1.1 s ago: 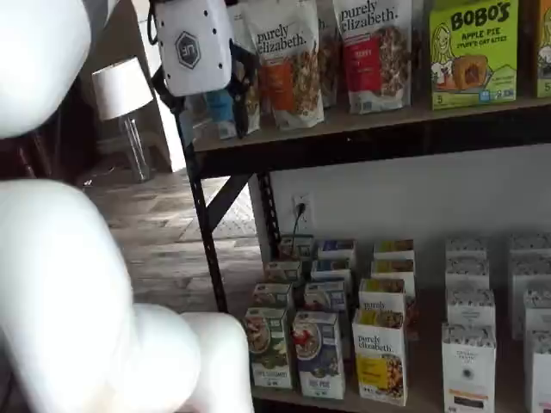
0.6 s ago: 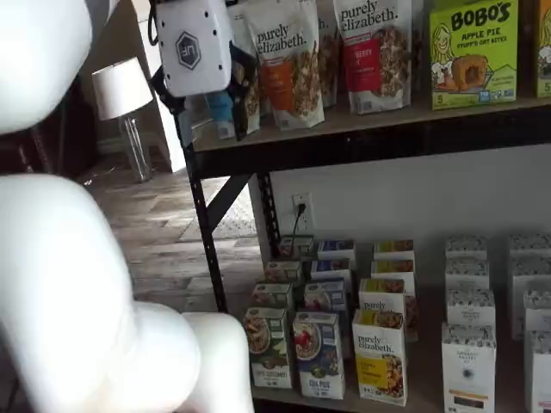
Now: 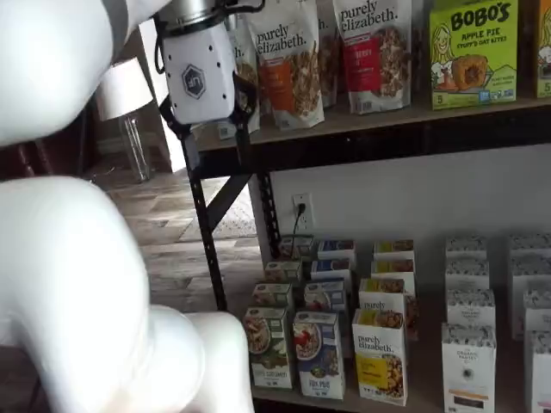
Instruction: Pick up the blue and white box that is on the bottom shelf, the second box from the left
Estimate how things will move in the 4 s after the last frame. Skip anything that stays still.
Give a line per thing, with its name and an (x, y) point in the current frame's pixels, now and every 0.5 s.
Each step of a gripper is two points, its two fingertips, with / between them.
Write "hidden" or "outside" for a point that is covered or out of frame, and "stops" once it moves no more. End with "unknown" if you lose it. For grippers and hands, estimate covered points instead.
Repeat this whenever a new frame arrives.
white gripper with black fingers: (194, 170)/(245, 165) (207, 201)/(256, 198) (215, 234)/(262, 232) (221, 259)/(266, 258) (228, 276)/(271, 275) (237, 287)/(278, 288) (245, 300)/(284, 302) (253, 317)/(290, 318) (263, 325)/(298, 326)

